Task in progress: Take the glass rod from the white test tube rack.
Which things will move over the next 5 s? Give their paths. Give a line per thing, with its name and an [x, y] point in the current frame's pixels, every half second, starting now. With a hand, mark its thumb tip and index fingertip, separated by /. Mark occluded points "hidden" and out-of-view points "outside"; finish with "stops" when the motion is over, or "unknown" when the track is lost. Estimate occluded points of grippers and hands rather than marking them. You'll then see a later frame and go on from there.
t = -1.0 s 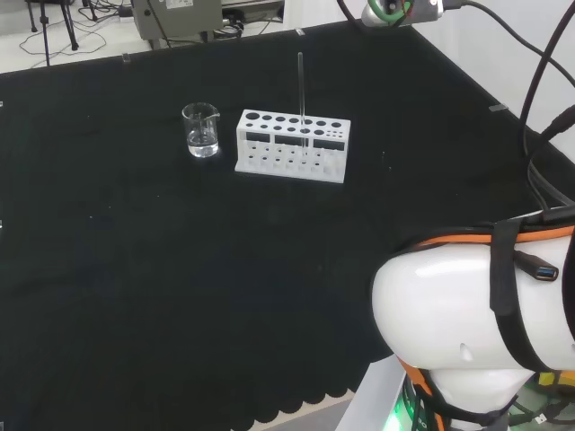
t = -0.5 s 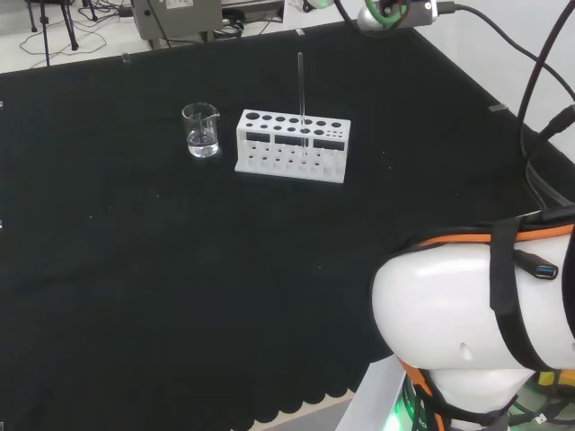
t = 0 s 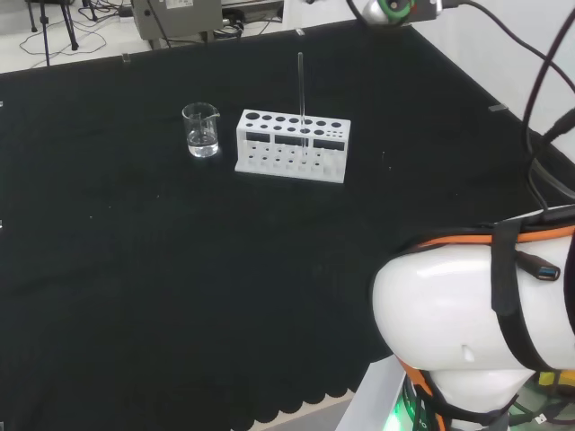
white five-fingered robot hand: outside outside outside outside [285, 7]/[274, 9] [303, 31]/[294, 30] [302, 38]/[293, 38] [297, 46]/[287, 44] [299, 62]/[289, 60] [301, 73]/[291, 71] [300, 76]/[291, 74]

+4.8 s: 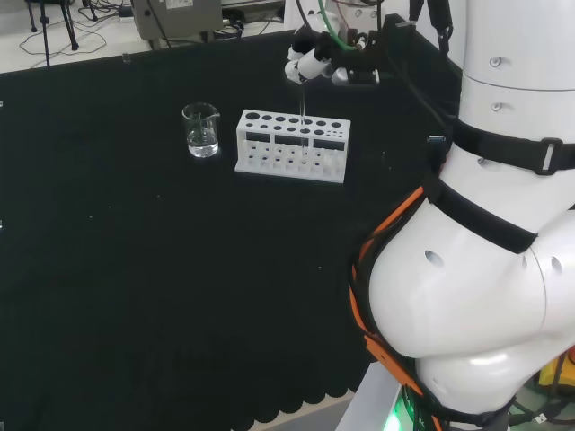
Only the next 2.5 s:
clear glass rod: [302, 108] [300, 108] [303, 103] [307, 87] [315, 63] [310, 52]
white five-fingered robot hand: [302, 75]/[292, 74] [297, 77]/[288, 75] [303, 70]/[295, 71] [305, 59]/[296, 57] [311, 28]/[303, 28] [308, 17]/[302, 15]

